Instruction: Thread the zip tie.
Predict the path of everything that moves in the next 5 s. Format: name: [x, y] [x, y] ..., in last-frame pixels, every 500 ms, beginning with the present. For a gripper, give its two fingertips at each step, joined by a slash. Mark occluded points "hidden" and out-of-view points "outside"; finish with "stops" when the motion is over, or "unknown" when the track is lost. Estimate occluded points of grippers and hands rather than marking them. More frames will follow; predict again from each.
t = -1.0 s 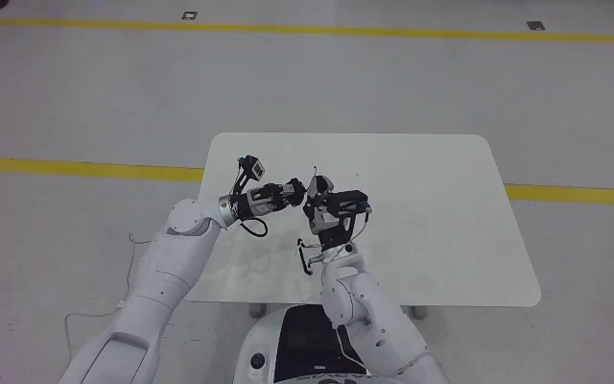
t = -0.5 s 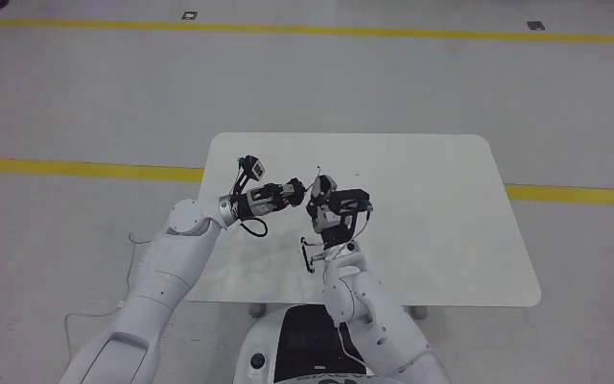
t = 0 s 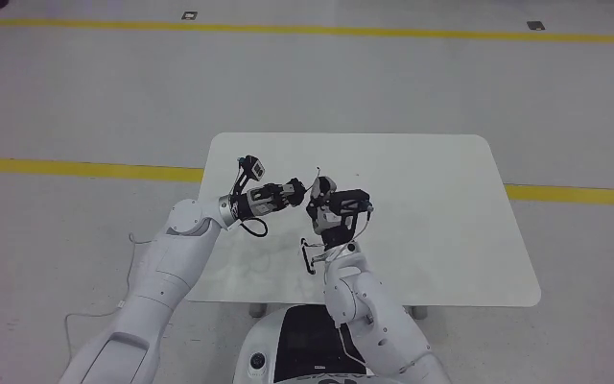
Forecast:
thin black zip tie: [314, 181] [308, 184] [309, 186] [307, 189] [306, 188] [289, 173] [281, 166] [290, 169] [292, 163] [296, 160] [300, 160]
small black eyelet piece: [305, 190] [305, 190] [305, 190] [305, 190] [305, 189] [288, 178] [282, 174] [291, 177] [294, 171] [296, 171] [302, 170]
robot's left gripper: [304, 187]/[303, 187] [304, 187]/[303, 187] [304, 187]/[303, 187] [304, 187]/[303, 187] [304, 187]/[303, 187] [280, 176]/[280, 176] [277, 170]/[277, 169] [291, 175]/[291, 175] [292, 168]/[292, 168] [294, 170]/[294, 169] [300, 169]/[299, 169]
robot's right gripper: [315, 179]/[316, 179] [309, 182]/[309, 181] [311, 181]/[312, 181] [290, 187]/[337, 181] [300, 179]/[355, 175] [308, 181]/[374, 167] [310, 181]/[375, 164] [307, 192]/[365, 165] [304, 197]/[359, 165] [299, 202]/[351, 166] [298, 202]/[349, 165]

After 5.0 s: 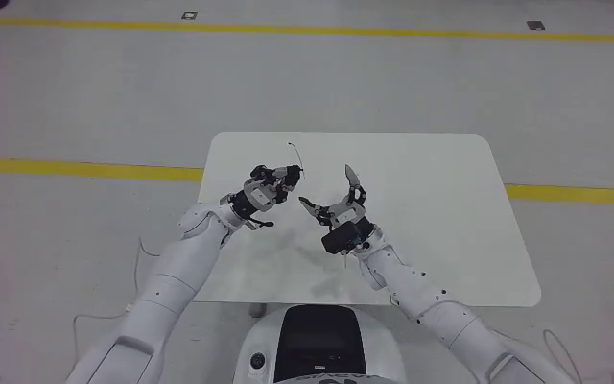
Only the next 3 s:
thin black zip tie: [300, 160] [303, 162] [303, 162] [304, 163] [305, 166] [306, 170] [310, 171]
robot's right gripper: [298, 202]/[349, 165] [296, 195]/[330, 169] [299, 187]/[316, 174] [304, 183]/[308, 179] [309, 180]/[310, 179] [319, 175]/[319, 175] [322, 174]/[322, 173]

